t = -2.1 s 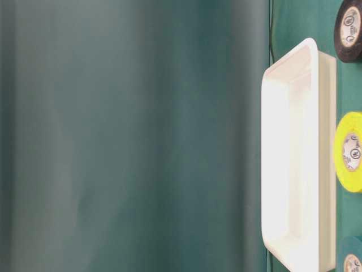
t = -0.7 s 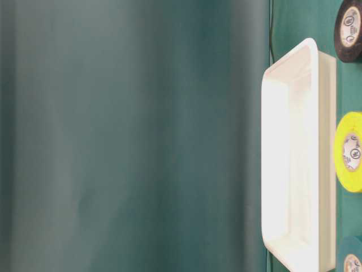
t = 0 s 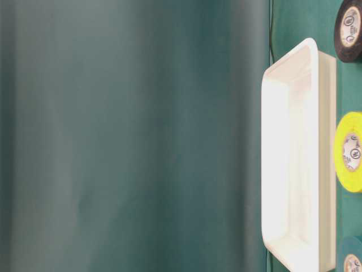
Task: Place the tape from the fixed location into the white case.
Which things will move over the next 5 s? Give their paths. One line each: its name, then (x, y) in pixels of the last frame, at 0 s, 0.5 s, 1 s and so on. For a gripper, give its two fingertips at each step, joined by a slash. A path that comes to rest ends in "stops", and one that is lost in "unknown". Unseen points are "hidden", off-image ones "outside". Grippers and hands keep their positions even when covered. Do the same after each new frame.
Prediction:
black robot gripper: outside (55, 260)/(78, 238) (52, 156)/(73, 152) (57, 72)/(74, 82) (67, 2)/(82, 25) (82, 1)/(93, 25) (111, 3)/(118, 27) (123, 7)/(129, 29) (133, 10)/(138, 31) (132, 12)/(137, 32) (135, 15)/(134, 25)

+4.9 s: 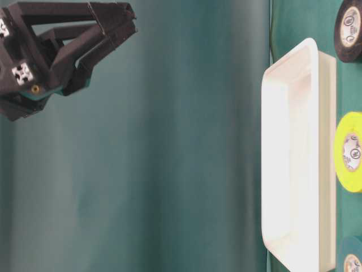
black tape roll: (355, 28) (355, 28) (355, 28) (355, 28) (355, 28) (355, 28) (355, 28) (355, 28) (356, 32) (357, 35) (347, 37)
black robot gripper: (133, 12)/(135, 27) (143, 27)/(132, 17) (152, 28)/(138, 16) (167, 29)/(151, 17) (245, 35)/(218, 21) (312, 41)/(277, 27) (355, 49)/(339, 29) (361, 50)/(354, 29) (361, 43)/(358, 31) (361, 39)/(360, 32) (357, 41)/(350, 34)

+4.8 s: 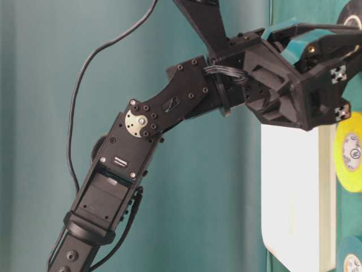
black tape roll: (357, 35) (334, 40) (246, 45) (155, 42) (118, 36) (106, 35) (106, 35) (109, 46) (118, 75) (128, 111) (136, 136)
black robot gripper: (361, 39)/(360, 32) (351, 44)/(337, 37) (265, 51)/(250, 44) (169, 45)/(158, 42) (130, 39)/(122, 36) (118, 37)/(110, 35) (118, 37)/(110, 35) (120, 47)/(113, 46) (127, 74)/(120, 74) (136, 111)/(131, 110) (145, 135)/(139, 135)

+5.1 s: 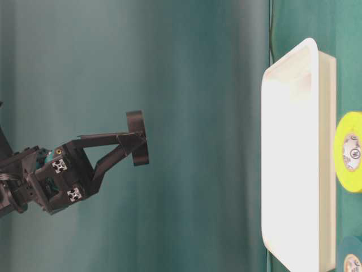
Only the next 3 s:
black tape roll: (137, 138) (183, 149) (227, 158) (271, 167) (292, 171) (306, 175) (306, 175)
black robot gripper: (146, 138)/(140, 137) (194, 150)/(187, 149) (240, 159)/(232, 157) (286, 167)/(276, 165) (306, 171)/(295, 169) (311, 174)/(296, 171) (315, 176)/(295, 171)

